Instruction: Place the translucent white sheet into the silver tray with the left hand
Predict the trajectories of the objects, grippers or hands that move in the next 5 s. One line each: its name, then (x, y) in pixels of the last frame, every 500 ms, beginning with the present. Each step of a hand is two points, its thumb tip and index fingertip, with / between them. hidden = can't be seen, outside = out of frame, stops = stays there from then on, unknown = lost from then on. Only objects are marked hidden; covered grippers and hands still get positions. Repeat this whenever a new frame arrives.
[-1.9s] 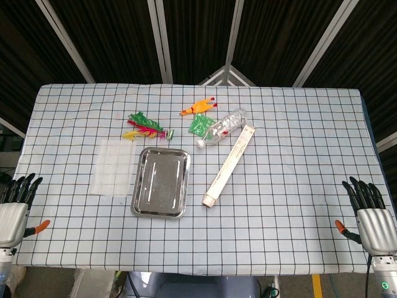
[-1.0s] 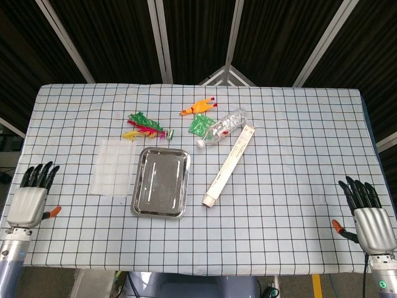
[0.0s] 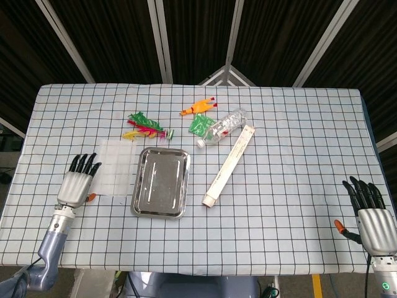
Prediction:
translucent white sheet: (114, 167) (115, 166) (115, 166) (119, 165) (121, 165) (121, 165) (122, 161) (133, 148) (174, 184) (167, 184) (164, 184)
left hand: (96, 194)/(100, 163) (93, 196)/(98, 164) (91, 192)/(96, 162) (99, 192)/(106, 164) (105, 191)/(112, 170) (107, 185)/(111, 175) (105, 169)/(107, 163) (126, 140)/(128, 134) (167, 183)/(169, 179) (157, 192)/(159, 188) (148, 201)/(154, 189)

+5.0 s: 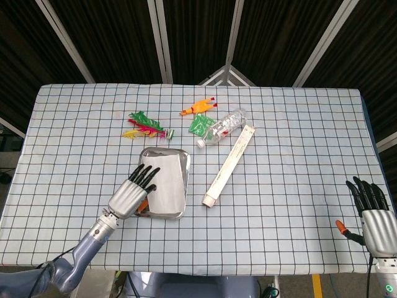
left hand: (148, 201)/(154, 189) (134, 204)/(152, 173) (139, 214)/(159, 194) (148, 221)/(169, 205) (150, 222)/(171, 209) (147, 220)/(166, 207) (149, 221)/(168, 208) (150, 222)/(168, 210) (148, 222)/(167, 210) (148, 220)/(167, 206) (143, 215)/(165, 192)

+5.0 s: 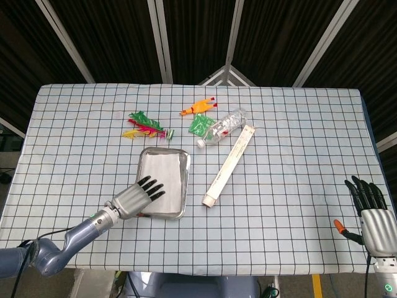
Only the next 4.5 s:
left hand: (143, 215)/(165, 192) (143, 196)/(164, 173) (147, 192)/(169, 171) (148, 193)/(169, 173) (150, 193)/(171, 172) (151, 193)/(172, 172) (151, 193)/(173, 173) (152, 192)/(173, 172) (152, 194)/(173, 173) (154, 198)/(176, 178)

